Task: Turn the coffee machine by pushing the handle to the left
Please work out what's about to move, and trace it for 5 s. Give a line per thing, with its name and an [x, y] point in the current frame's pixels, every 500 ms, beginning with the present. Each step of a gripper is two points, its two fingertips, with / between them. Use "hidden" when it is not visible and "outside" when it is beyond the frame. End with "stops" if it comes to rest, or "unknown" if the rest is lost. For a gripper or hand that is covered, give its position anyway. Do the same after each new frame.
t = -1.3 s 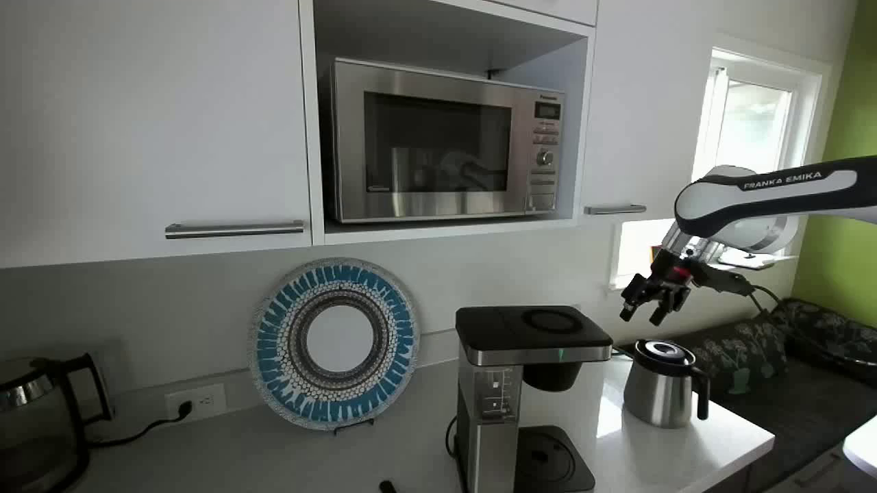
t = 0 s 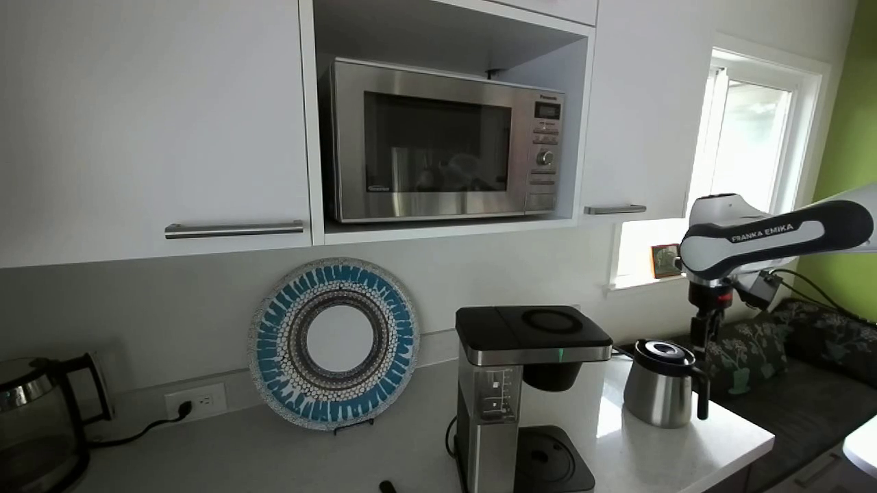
gripper: [712, 341]/[702, 358] [734, 358]/[720, 373] [719, 367]/[700, 377] [707, 372]/[694, 379] [702, 375]/[695, 379] [698, 375]/[691, 379] [691, 376]/[679, 377] [685, 377]/[671, 376] [675, 377]/[660, 374] [667, 375]/[653, 371] [662, 372]/[648, 368]

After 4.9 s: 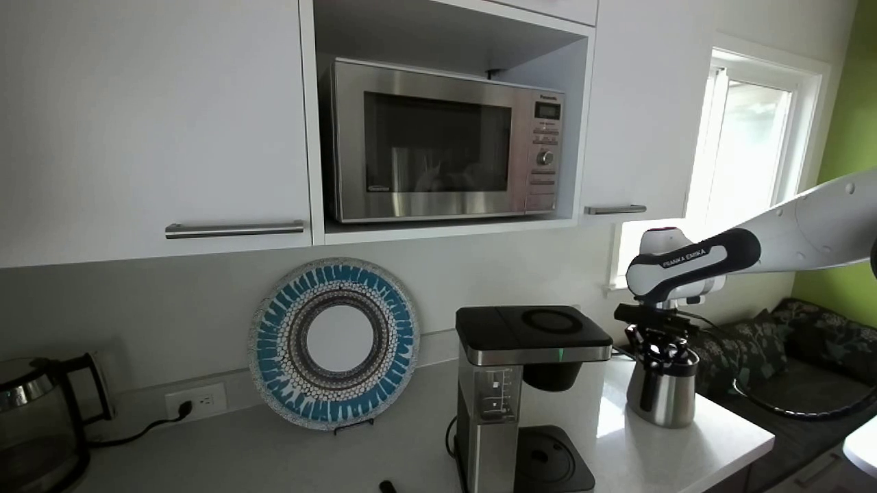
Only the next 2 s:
gripper: [663, 373]/[649, 369] [660, 371]/[645, 366] [667, 367]/[633, 354] [680, 351]/[641, 338] [705, 333]/[664, 327]

